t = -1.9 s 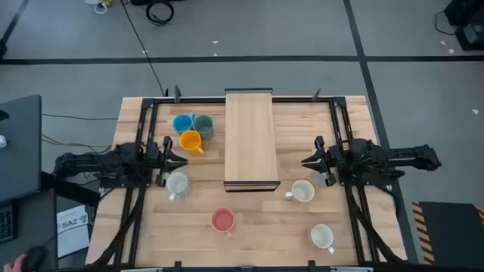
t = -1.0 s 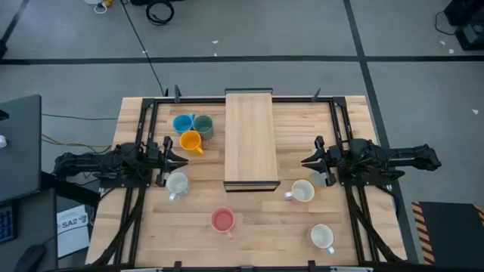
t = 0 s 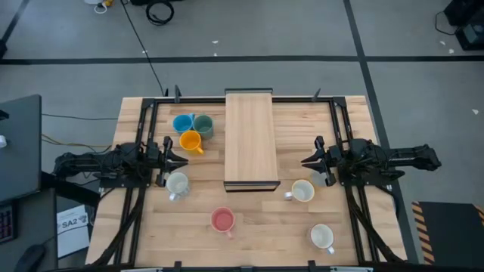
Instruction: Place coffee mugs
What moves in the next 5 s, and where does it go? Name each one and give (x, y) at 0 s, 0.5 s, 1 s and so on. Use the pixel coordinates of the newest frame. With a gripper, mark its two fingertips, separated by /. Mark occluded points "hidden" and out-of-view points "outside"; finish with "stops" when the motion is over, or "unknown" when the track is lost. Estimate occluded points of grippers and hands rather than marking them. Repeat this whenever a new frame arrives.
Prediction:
robot's left gripper: (189, 161)/(188, 164) (189, 161)/(188, 164) (185, 157)/(184, 159) (177, 150)/(176, 152) (180, 147)/(180, 149) (177, 145)/(180, 153) (161, 163)/(167, 169) (166, 167)/(172, 173) (169, 172)/(175, 179) (173, 174)/(176, 179) (176, 175)/(176, 176)

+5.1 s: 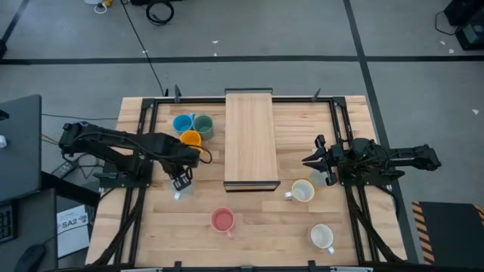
white mug with blue pattern: (182, 185) (196, 157) (215, 121) (220, 103) (227, 100) (230, 100) (231, 100) (233, 101) (234, 100) (237, 97) (241, 94)
robot's left gripper: (178, 174)/(179, 174) (189, 145)/(189, 146) (212, 104)/(212, 105) (214, 92)/(214, 93) (222, 88)/(222, 88) (225, 88)/(225, 89) (226, 89)/(226, 90) (227, 90)/(227, 91) (228, 89)/(228, 90) (231, 83)/(233, 88) (232, 81)/(234, 86)

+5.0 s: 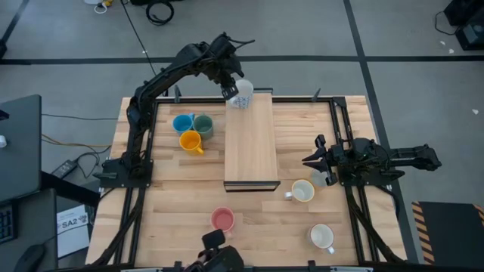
yellow mug: (191, 142) (191, 142) (191, 142) (191, 142) (191, 142) (191, 142) (190, 142) (189, 143) (189, 146) (191, 150) (199, 153)
robot's left gripper: (232, 81)/(234, 86) (217, 86)/(219, 91) (204, 114)/(207, 119) (175, 144)/(179, 149) (170, 151)/(175, 154) (174, 145)/(180, 146) (176, 138)/(182, 139) (176, 143)/(182, 144) (178, 145)/(181, 146) (182, 145)/(183, 146) (194, 145)/(195, 146)

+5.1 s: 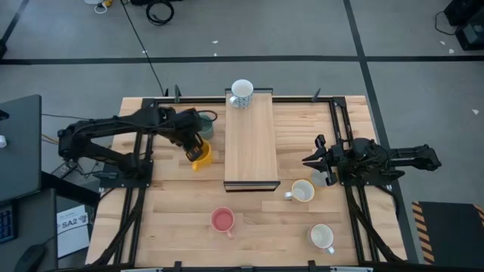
yellow mug: (201, 154) (209, 153) (222, 153) (237, 157) (240, 161) stops
robot's left gripper: (196, 144)/(197, 145) (204, 139)/(205, 141) (221, 137)/(221, 138) (239, 144)/(239, 146) (243, 150)/(243, 152) (242, 151)/(242, 153) (242, 153)/(242, 155) (242, 153)/(242, 156) (243, 150)/(242, 158) (244, 149)/(242, 158) (237, 139)/(236, 148)

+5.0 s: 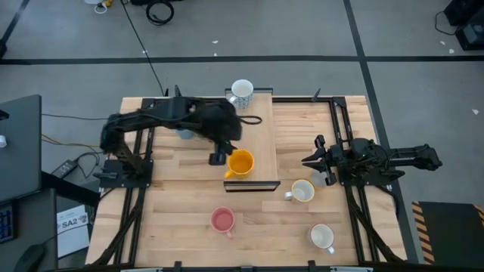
robot's left gripper: (237, 139)/(236, 148) (205, 115)/(206, 124) (189, 105)/(191, 114) (180, 91)/(184, 99) (184, 116)/(188, 122) (188, 159)/(194, 163) (205, 189)/(210, 192) (217, 199)/(221, 205) (219, 201)/(222, 208) (218, 206)/(220, 213) (218, 211)/(218, 213)

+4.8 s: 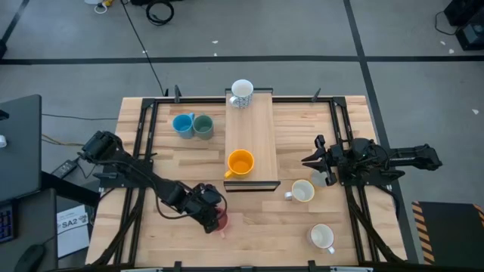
pink mug: (218, 221) (219, 224) (232, 208) (244, 191) (255, 168) (259, 161) (264, 155) (271, 149) (272, 145) (269, 147) (265, 149)
robot's left gripper: (218, 209)/(219, 213) (218, 215)/(219, 216) (219, 224)/(220, 226) (241, 197)/(242, 198) (251, 160)/(252, 161) (255, 153)/(256, 154) (260, 143)/(260, 144) (273, 135)/(274, 136) (265, 137)/(266, 138) (263, 138)/(264, 139) (261, 141)/(262, 142)

